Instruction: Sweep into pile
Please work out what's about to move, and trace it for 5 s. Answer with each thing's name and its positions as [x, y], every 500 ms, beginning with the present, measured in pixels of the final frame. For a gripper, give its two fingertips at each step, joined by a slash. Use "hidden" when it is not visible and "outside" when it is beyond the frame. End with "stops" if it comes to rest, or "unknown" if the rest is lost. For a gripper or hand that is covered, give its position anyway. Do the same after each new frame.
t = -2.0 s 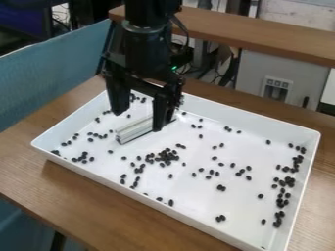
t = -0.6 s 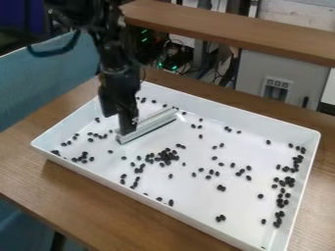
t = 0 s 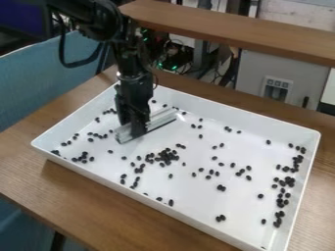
silver aluminum bar: [146, 126] [140, 124] [130, 133] [122, 139] [128, 146] [171, 161] [230, 179] [182, 158] [133, 138] [101, 127] [80, 123]
black beans: [195, 163] [195, 163] [195, 163] [195, 163] [195, 163] [201, 166] [216, 171] [218, 172] [221, 174] stops
black robot gripper: [125, 127]/[139, 138] [123, 126]/[132, 135] [112, 137]/[122, 146] [103, 143]/[112, 153] [111, 152]/[121, 161] [154, 167]/[165, 179] [214, 185]/[225, 198] [165, 163]/[176, 175] [117, 142]/[127, 152] [85, 131]/[95, 140] [64, 128]/[74, 137]

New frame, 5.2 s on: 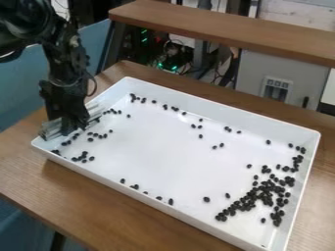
silver aluminum bar: [72, 122] [79, 135] [96, 144] [151, 154] [213, 159] [161, 132] [115, 118] [106, 112] [116, 105] [153, 118] [192, 130]
black beans: [222, 174] [222, 174] [223, 175] [228, 177] [234, 179] [235, 179] [235, 179] [235, 179] [235, 179] [237, 180] [240, 181]
black robot gripper: [56, 126]/[65, 136] [62, 140]/[71, 149] [80, 150]/[90, 160] [134, 161]/[144, 171] [193, 167]/[204, 178] [145, 138]/[156, 147] [102, 123]/[113, 131] [93, 117]/[104, 124] [102, 111]/[112, 118] [137, 124]/[147, 132] [175, 136]/[184, 145]

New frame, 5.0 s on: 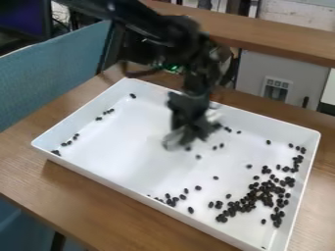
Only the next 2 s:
silver aluminum bar: [192, 130] [236, 149] [246, 169] [214, 161] [182, 153]
black robot gripper: [175, 136]/[184, 145] [217, 154]/[226, 165] [224, 174]/[233, 185] [194, 167]/[204, 178] [164, 159]/[175, 170]

